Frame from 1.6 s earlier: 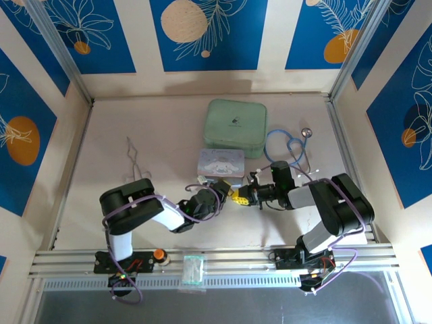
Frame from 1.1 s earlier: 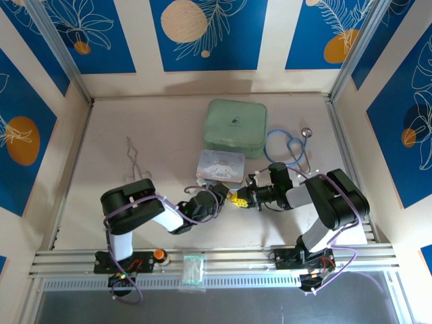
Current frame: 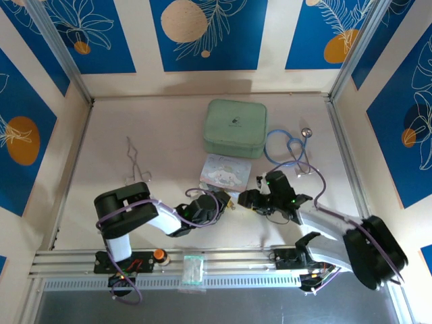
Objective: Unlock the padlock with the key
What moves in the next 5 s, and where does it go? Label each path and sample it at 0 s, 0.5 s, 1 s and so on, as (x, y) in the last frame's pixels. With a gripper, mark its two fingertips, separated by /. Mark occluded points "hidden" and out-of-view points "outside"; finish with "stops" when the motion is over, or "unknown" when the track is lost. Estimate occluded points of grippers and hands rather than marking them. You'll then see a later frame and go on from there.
light blue cartoon tin box: (225, 175) (225, 175) (225, 175) (224, 175) (223, 174) (222, 175) (215, 176) (207, 177) (206, 178) stops
brass padlock: (227, 201) (226, 202) (225, 202) (224, 202) (223, 201) (222, 202) (215, 204) (209, 206) (205, 207) (200, 207) (198, 208)
small metal key: (233, 208) (232, 208) (231, 209) (229, 209) (228, 208) (227, 209) (219, 213) (211, 216) hidden hidden hidden
robot's left gripper: (229, 198)/(230, 196) (227, 197)/(228, 196) (227, 198)/(227, 196) (225, 198)/(226, 196) (225, 196)/(226, 195) (225, 198)/(226, 196) (222, 202)/(223, 201) (208, 206)/(211, 205) (195, 207)/(201, 207) (194, 210)/(201, 210) (189, 209)/(206, 210)
robot's right gripper: (239, 201)/(247, 205) (234, 209)/(241, 205) (230, 214)/(236, 208) (230, 208)/(231, 206) (230, 205)/(231, 205) (230, 206)/(237, 204) (235, 199)/(247, 199) (233, 195)/(246, 196) stops

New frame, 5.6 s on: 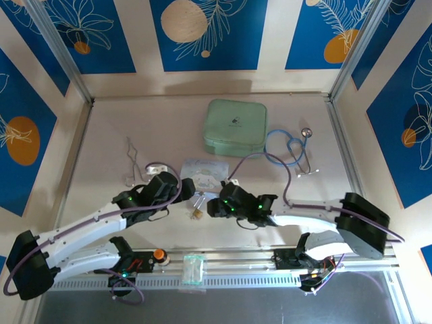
light blue cartoon tin box: (205, 178) (205, 178) (205, 178) (205, 178) (206, 177) (209, 177) (212, 177) (217, 177) (218, 176) stops
brass padlock: (198, 208) (198, 208) (199, 208) (199, 208) (203, 208) (208, 207) (213, 207) (221, 205) (224, 204) (227, 201) (231, 198)
small metal key: (193, 218) (192, 217) (194, 218) (196, 218) (200, 218) (205, 218) (211, 217) (220, 217) (222, 215) (222, 212) hidden
robot's left gripper: (167, 191)/(190, 184) (162, 196)/(183, 189) (161, 199)/(182, 192) (161, 199)/(182, 192) (167, 176)/(192, 178) (188, 172)/(206, 189) (195, 180)/(205, 196) (204, 185)/(210, 196) (206, 187)/(212, 196) stops
robot's right gripper: (212, 205)/(227, 203) (199, 208)/(211, 206) (194, 208)/(205, 206) (197, 208)/(203, 208) (204, 208)/(206, 208) (211, 207)/(212, 207) (214, 205)/(215, 205) (227, 206)/(228, 206) (225, 203)/(226, 204) (228, 200)/(229, 200) (227, 194)/(228, 195)

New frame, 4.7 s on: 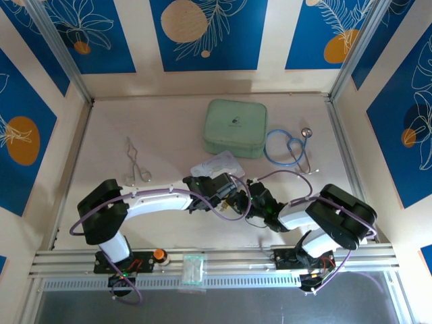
light blue cartoon tin box: (218, 173) (217, 172) (217, 172) (217, 172) (215, 170) (212, 167) (209, 165) stops
brass padlock: (227, 200) (234, 197) (238, 195) (239, 195) (242, 198) (246, 203) (250, 208) stops
small metal key: (221, 211) hidden hidden hidden hidden hidden (252, 219) stops
robot's left gripper: (207, 187)/(212, 196) (208, 187)/(213, 196) (209, 187)/(213, 196) (209, 187)/(213, 196) (207, 184)/(213, 197) (192, 173)/(204, 190) (179, 164)/(195, 179) (163, 158)/(188, 168) (123, 159)/(148, 160) (119, 159)/(143, 158) (125, 153)/(149, 153)
robot's right gripper: (227, 198)/(228, 199) (228, 191)/(228, 192) (234, 188)/(235, 189) (235, 186)/(235, 187) (236, 195)/(237, 196) (246, 206)/(247, 206) (254, 206)/(260, 208) (253, 187)/(276, 191) (281, 158)/(305, 162) (283, 153)/(306, 157) (276, 152)/(299, 153)

